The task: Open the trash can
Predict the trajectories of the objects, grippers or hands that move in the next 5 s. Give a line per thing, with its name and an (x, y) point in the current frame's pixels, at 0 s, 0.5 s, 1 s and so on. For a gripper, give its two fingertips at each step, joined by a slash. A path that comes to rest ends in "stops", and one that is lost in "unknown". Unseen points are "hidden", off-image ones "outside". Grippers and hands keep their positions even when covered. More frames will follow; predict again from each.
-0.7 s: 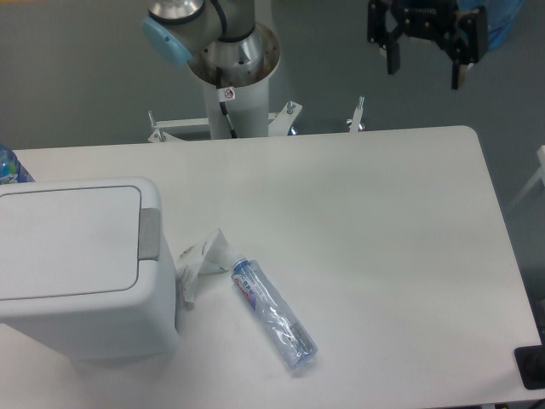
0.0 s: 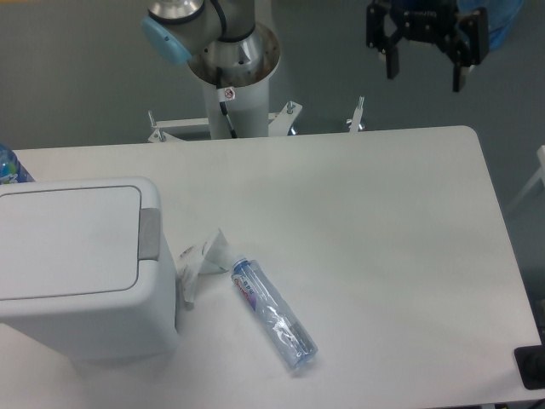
gripper: (445, 106)/(385, 93) (433, 125)/(367, 122) (397, 160)/(329, 167) (336, 207)/(269, 218) (275, 245)/(208, 254) (243, 254)/(176, 261) (226, 255)/(161, 261) (226, 255)/(160, 261) (220, 256)/(154, 260) stops

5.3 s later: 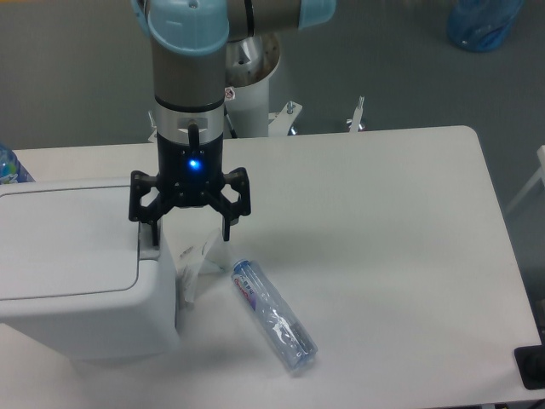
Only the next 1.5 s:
gripper: (219, 256)/(154, 261) (219, 256)/(154, 261) (220, 256)/(153, 261) (295, 243)/(225, 257)

